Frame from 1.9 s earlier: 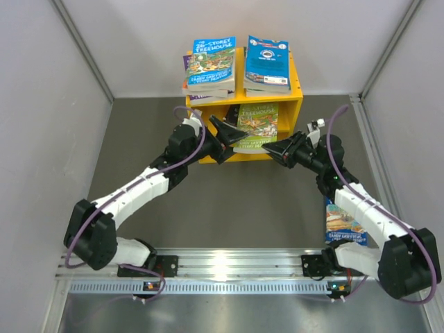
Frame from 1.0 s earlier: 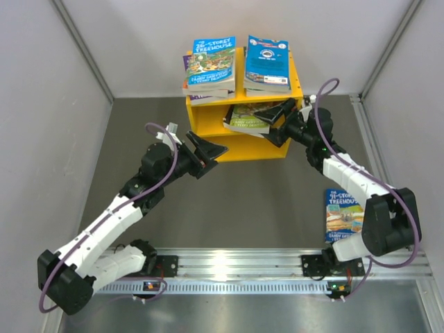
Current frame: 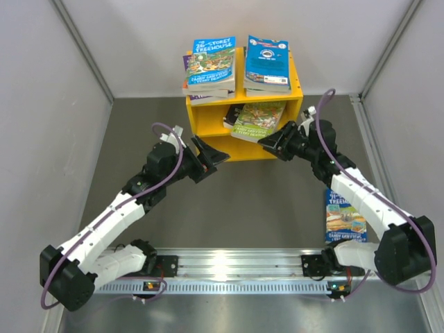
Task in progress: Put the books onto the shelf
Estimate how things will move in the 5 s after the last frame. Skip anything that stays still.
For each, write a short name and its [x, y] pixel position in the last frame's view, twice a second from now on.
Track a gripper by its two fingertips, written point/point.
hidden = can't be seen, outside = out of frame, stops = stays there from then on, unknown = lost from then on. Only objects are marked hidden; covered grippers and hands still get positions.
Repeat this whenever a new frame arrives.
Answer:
green book: [259, 119] [257, 114] [256, 110] [256, 110] [256, 111] [256, 110] [261, 109] [276, 106] [284, 108] stops
yellow shelf: [244, 108] [245, 107] [246, 107] [246, 107] [245, 106] [245, 104] [246, 104] [249, 105] [256, 105] stops
black book: [245, 111] [246, 110] [247, 110] [247, 110] [247, 109] [247, 108] [252, 108] [269, 107] [277, 107] stops
book stack with light blue 26-Storey Treehouse cover: [211, 68] [212, 67] [212, 67] [212, 67] [212, 66] [212, 64] [213, 63] [217, 64] [226, 67] stops
book stack with blue back cover: [267, 65] [268, 63] [268, 62] [268, 62] [268, 61] [268, 60] [269, 60] [273, 60] [281, 62] stops
robot's left gripper: [216, 168]/[228, 156] [213, 169]/[225, 156] [208, 170]/[221, 158] [163, 165]/[182, 152] [142, 177]/[163, 163] [138, 182]/[160, 169] [138, 191]/[159, 178] [141, 194]/[161, 180] [146, 190]/[165, 176] [164, 179]/[185, 168] [203, 171]/[222, 164]
robot's right gripper: [259, 142]/[263, 146] [255, 120]/[267, 134] [256, 140]/[267, 148] [223, 136]/[223, 136] [214, 132]/[214, 132] [215, 123]/[215, 123] [223, 115]/[225, 115] [234, 113]/[251, 117] [235, 123]/[261, 126] [268, 127]/[297, 129] [325, 190]/[349, 201]

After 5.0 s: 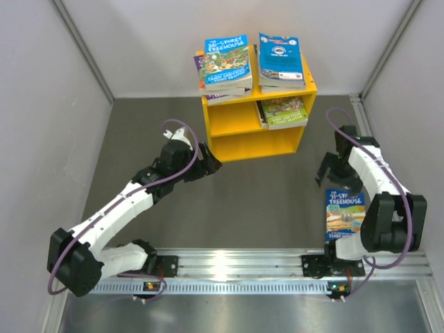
dark blue 91-Storey Treehouse book: [345, 216] [345, 218] [311, 219] [309, 219] [309, 219] [301, 216] [295, 191] [290, 178] [279, 163] [272, 152] [275, 156]
robot's left gripper: [202, 171]/[221, 164] [201, 177]/[219, 171] [198, 177]/[216, 170] [237, 182]/[256, 182] [271, 203]/[290, 205] [280, 214]/[295, 211] [274, 207]/[286, 202] [275, 190]/[277, 188] [267, 174]/[269, 171] [260, 167]/[260, 163] [267, 176]/[267, 172]
robot's right gripper: [322, 187]/[347, 197] [317, 214]/[339, 227] [268, 207]/[290, 215] [300, 193]/[320, 208] [306, 217]/[327, 233] [306, 221]/[308, 222] [302, 195]/[304, 197] [295, 182]/[297, 184] [287, 168]/[299, 186] [279, 170]/[287, 189] [278, 174]/[279, 178]

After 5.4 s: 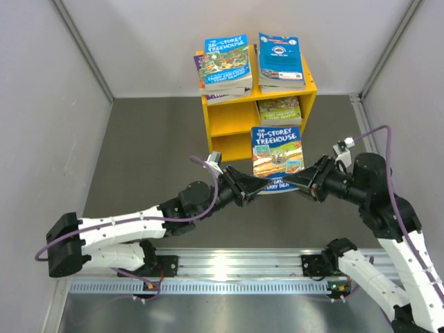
dark blue 91-Storey Treehouse book: [277, 160] [271, 153] [276, 137] [283, 126] [290, 115] [290, 107] [288, 100] [289, 98] stops
robot's left gripper: [270, 184]/[271, 180] [269, 178]/[272, 174] [272, 158]/[275, 154] [277, 147]/[280, 144] [269, 145]/[280, 134] [254, 145]/[269, 135] [242, 144]/[258, 136] [239, 144]/[256, 137] [236, 148]/[252, 141] [228, 149]/[243, 142] [223, 151]/[239, 144]
robot's right gripper: [285, 178]/[287, 181] [284, 169]/[287, 172] [288, 150]/[290, 153] [293, 140]/[296, 143] [305, 122]/[307, 126] [304, 112]/[306, 115] [297, 102]/[300, 111] [301, 99]/[308, 117] [307, 117]/[307, 117] [303, 120]/[303, 120] [303, 110]/[303, 110]

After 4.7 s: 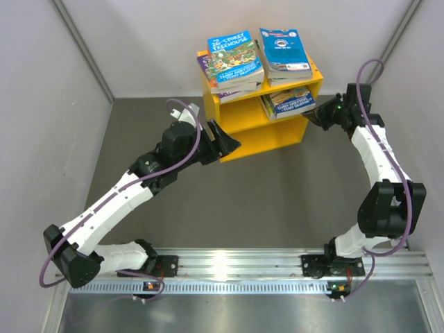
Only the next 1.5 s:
robot's left gripper: [223, 151]/[239, 143] [222, 152]/[238, 144] [198, 158]/[219, 152] [167, 134]/[194, 129]
robot's right gripper: [304, 114]/[304, 114] [301, 111]/[301, 111] [306, 130]/[310, 135] [322, 114]/[338, 120]

